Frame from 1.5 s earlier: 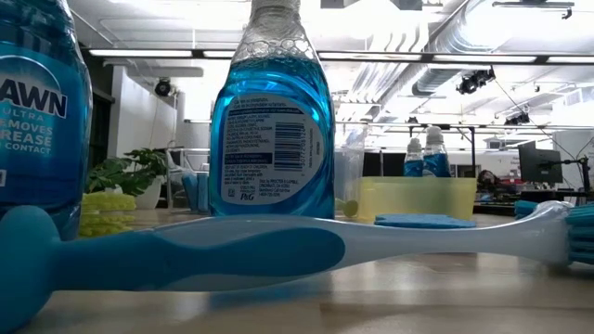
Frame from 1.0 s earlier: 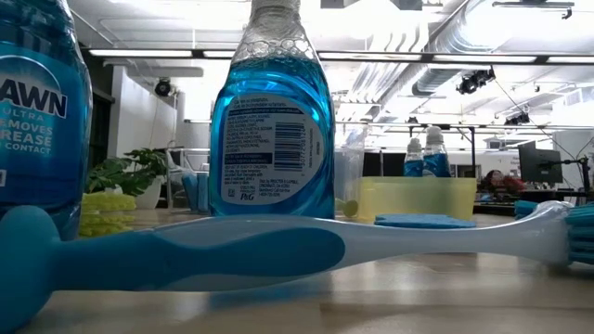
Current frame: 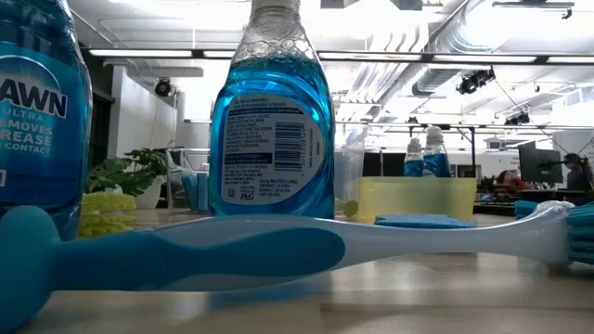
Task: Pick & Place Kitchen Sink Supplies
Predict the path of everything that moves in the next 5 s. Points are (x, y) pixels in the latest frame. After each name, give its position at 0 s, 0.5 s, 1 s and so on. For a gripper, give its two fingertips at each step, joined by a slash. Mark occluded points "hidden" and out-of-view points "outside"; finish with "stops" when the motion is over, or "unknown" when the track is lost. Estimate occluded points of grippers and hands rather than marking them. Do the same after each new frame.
blue dish soap bottle: hidden hidden (95, 45) (167, 41) (271, 39) (317, 42) (323, 40) (328, 34) (329, 34) (351, 41) (374, 48)
robot's left gripper: outside outside outside outside (244, 4)/outside (268, 15)/(274, 1) (271, 12)/outside (274, 9)/outside (273, 10)/outside (267, 5)/outside outside
robot's right gripper: outside outside outside outside outside outside outside/(284, 20) outside/(281, 14) outside/(282, 14) (296, 20)/(294, 34) (339, 36)/(342, 43)

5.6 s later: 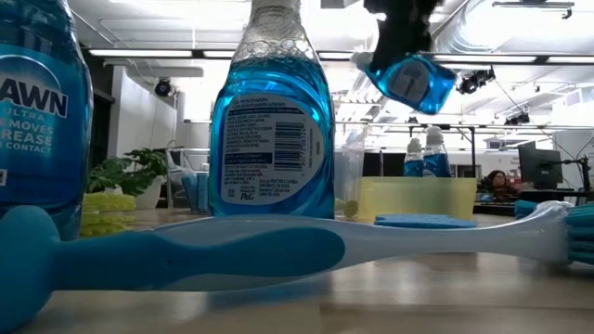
blue dish soap bottle: (407, 80) (408, 105) (397, 123) (386, 141) (379, 154) (377, 159) (375, 163) (372, 166) (371, 167) (377, 169) (385, 172)
robot's right gripper: (373, 71)/(379, 76) (378, 87)/(388, 92) (385, 108)/(398, 112) (375, 110)/(387, 113) (359, 132)/(371, 134) (366, 141)/(378, 143) (363, 142)/(377, 144) (362, 143)/(376, 145) (359, 144)/(372, 147) (364, 141)/(378, 143) (366, 144)/(381, 145)

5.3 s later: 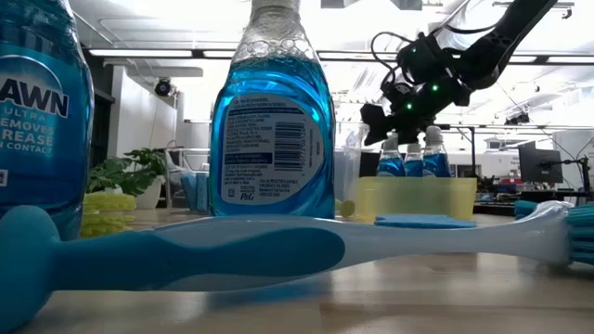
blue and white dish brush: (587, 213) (587, 213) (587, 213) (587, 213) (587, 213) (587, 213) (587, 213) (587, 213) (587, 213) (583, 206) (568, 167)
robot's right gripper: (365, 142)/(381, 144) (378, 103)/(393, 106) (401, 64)/(414, 73) (412, 10)/(421, 30) outside/(418, 30) (449, 36)/(499, 65) (547, 123)/outside (564, 196)/outside (575, 258)/outside (545, 251)/outside (552, 241)/(569, 240)

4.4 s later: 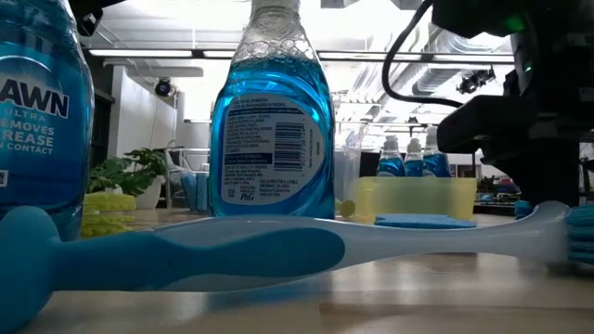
blue and white dish brush: (587, 213) (571, 175) (556, 137) (505, 95) (420, 63) (360, 62) (338, 78) (328, 95) (317, 111) (317, 118) (322, 126)
robot's left gripper: outside outside outside outside outside (136, 8)/outside (136, 9)/outside (135, 15)/outside (133, 22)/outside stops
robot's right gripper: (552, 254)/outside (549, 241)/(571, 240) (519, 189)/(535, 189) (431, 96)/(441, 101) (362, 44)/(368, 50) (333, 33)/(336, 38) (303, 48)/(305, 54) (301, 86)/(305, 92) (296, 107)/(300, 112) (299, 113)/(303, 118) (299, 117)/(304, 121)

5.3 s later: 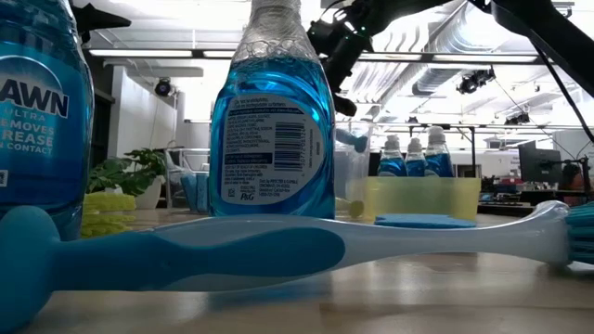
blue and white dish brush: (328, 131) (328, 131) (323, 161) (317, 190) stops
yellow and white dish brush: (93, 215) (93, 215) (93, 215) (93, 215) (93, 215) (93, 215) (93, 215) (93, 215) (93, 215) (86, 215) (75, 214)
robot's left gripper: (133, 23)/outside (133, 23)/outside (132, 22)/outside (131, 23)/outside (109, 33)/outside (74, 80)/(66, 46) (57, 102)/(59, 69) outside outside outside outside
robot's right gripper: (300, 118)/(305, 122) (300, 118)/(305, 122) (298, 116)/(308, 124) (296, 80)/(305, 90) (315, 47)/(325, 57) (345, 51)/(355, 58) (374, 54)/(380, 65) (420, 53)/(421, 69) (436, 60)/(433, 77) stops

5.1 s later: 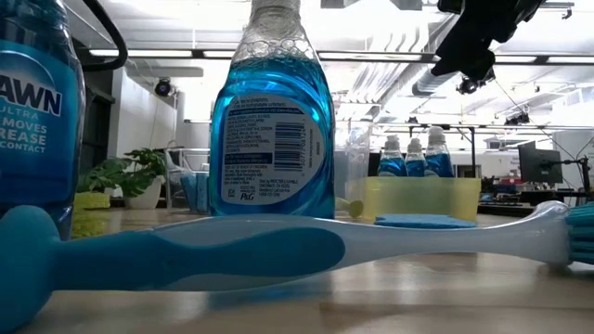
yellow and white dish brush: (72, 214) (89, 143) (168, 96) (246, 50) (325, 4) (332, 7) (341, 5) (341, 4) (341, 5) (341, 11) (341, 19)
robot's left gripper: outside outside (140, 48)/(142, 45) outside outside outside outside outside outside outside outside
robot's right gripper: (436, 57)/(432, 73) (431, 50)/(427, 67) (425, 39)/(420, 58) outside/(390, 12) outside/(349, 1) outside/(331, 0) outside outside outside (331, 0)/(330, 12) (343, 46)/(345, 54)

